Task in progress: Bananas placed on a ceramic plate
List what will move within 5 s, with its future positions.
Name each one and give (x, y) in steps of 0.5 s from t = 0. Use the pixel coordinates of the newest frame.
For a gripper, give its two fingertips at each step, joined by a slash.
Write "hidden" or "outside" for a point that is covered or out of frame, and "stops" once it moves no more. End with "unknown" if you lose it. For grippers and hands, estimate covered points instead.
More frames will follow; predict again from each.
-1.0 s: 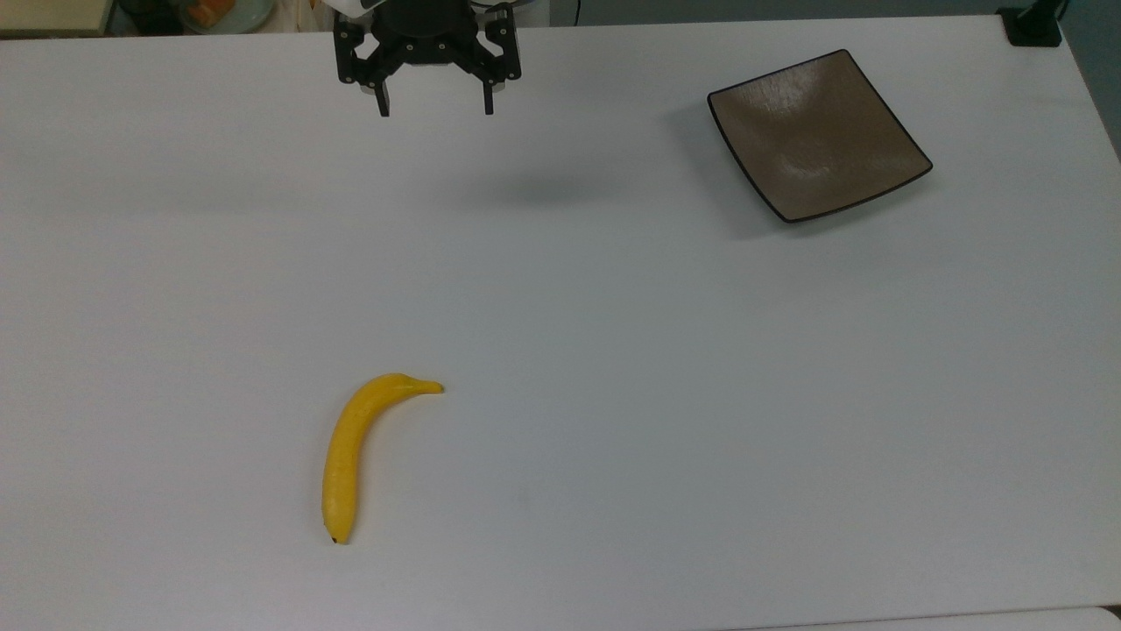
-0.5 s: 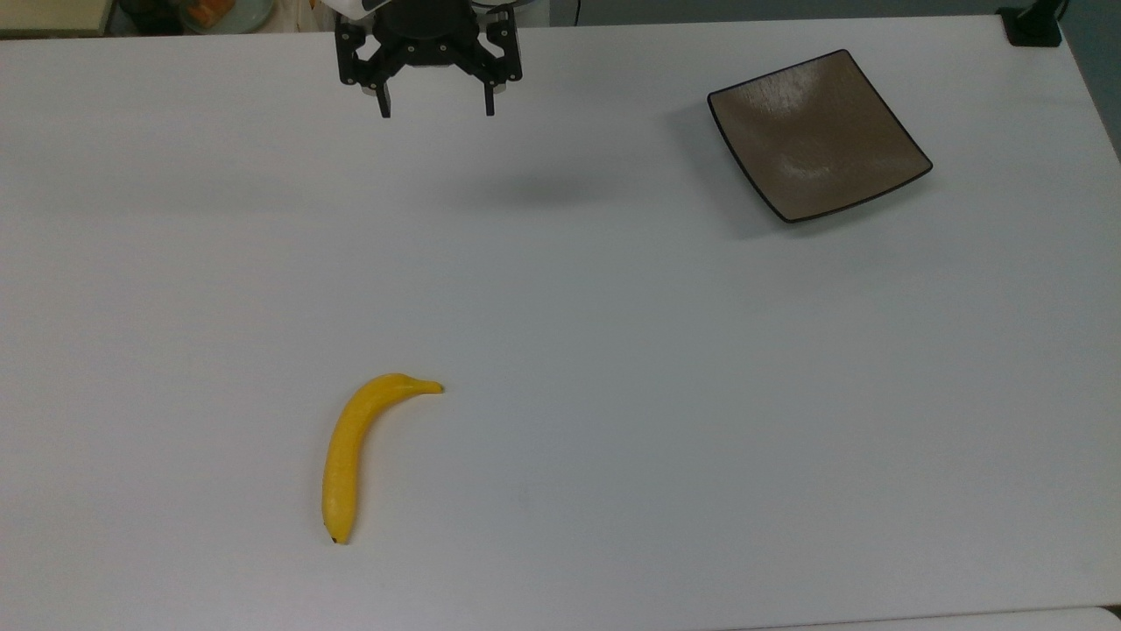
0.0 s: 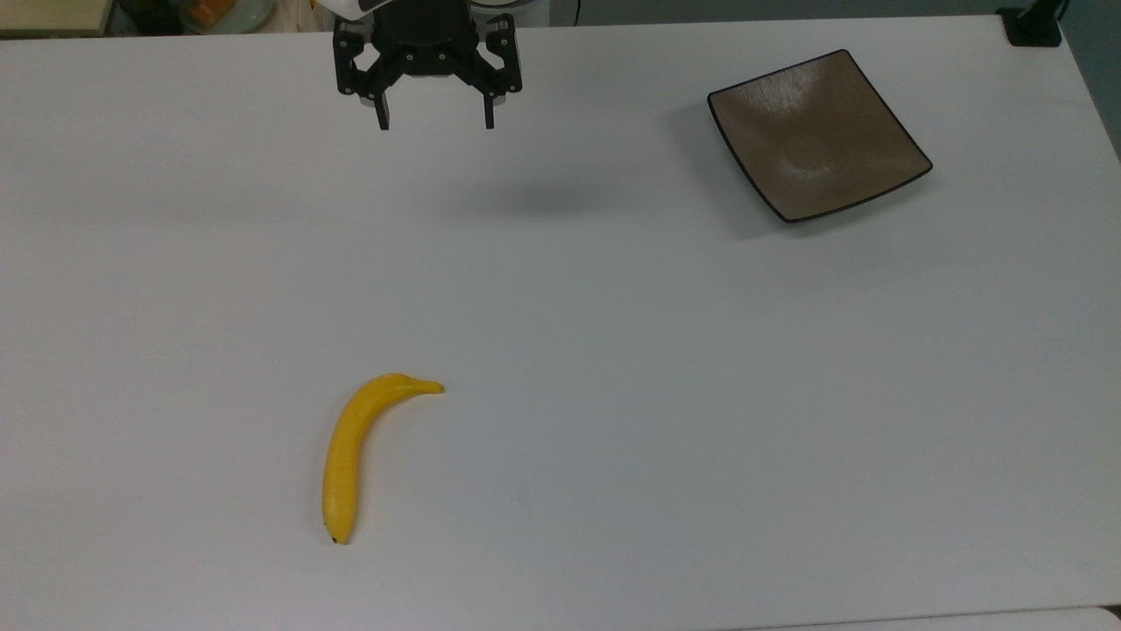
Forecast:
yellow banana: (357, 442) (357, 442) (357, 442) (357, 442) (357, 442) (354, 441) (345, 443) (339, 391) (419, 265) (531, 168) (674, 112)
gripper: (389, 123)/(484, 121) (388, 177)/(482, 187) (386, 266)/(470, 290) (338, 337)/(414, 371) (316, 386)/(386, 422) (320, 409)/(381, 441) (338, 426)/(360, 438) (321, 378)/(346, 389) (389, 266)/(417, 272) (504, 164)/(532, 165) (648, 110)/(675, 106)

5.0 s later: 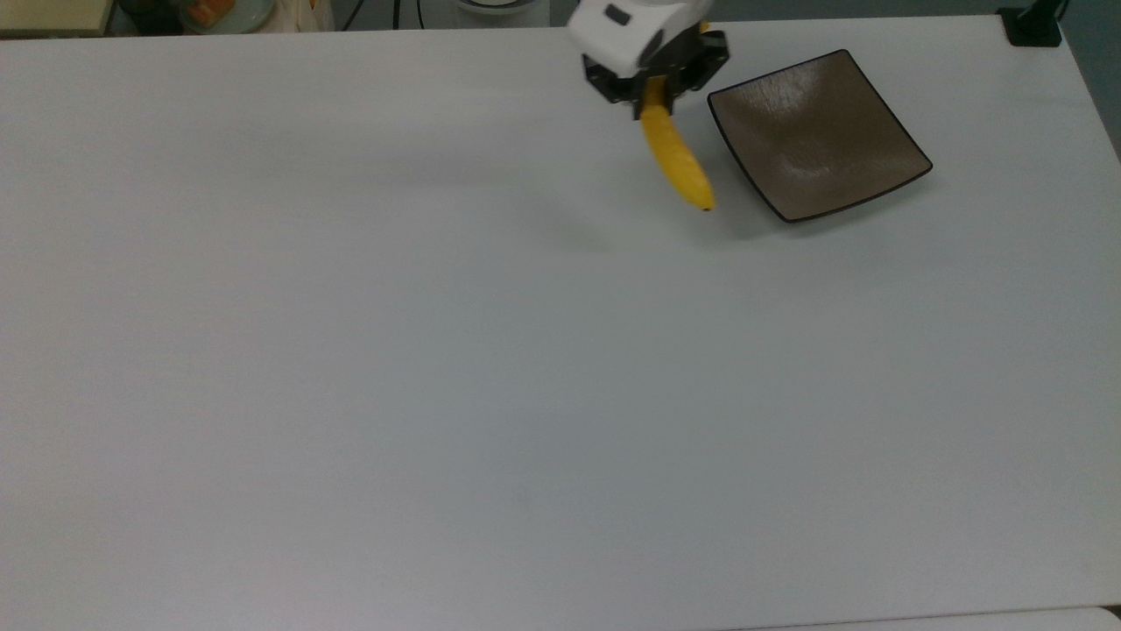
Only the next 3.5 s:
yellow banana: (669, 112) (791, 110) (811, 128) stops
gripper: (643, 111)/(669, 107) (765, 100)/(791, 94) (756, 102)/(833, 86) (688, 128)/(766, 120) (481, 156)/(570, 159) (408, 150)/(498, 154) (404, 149)/(493, 153) (413, 121)/(502, 123)

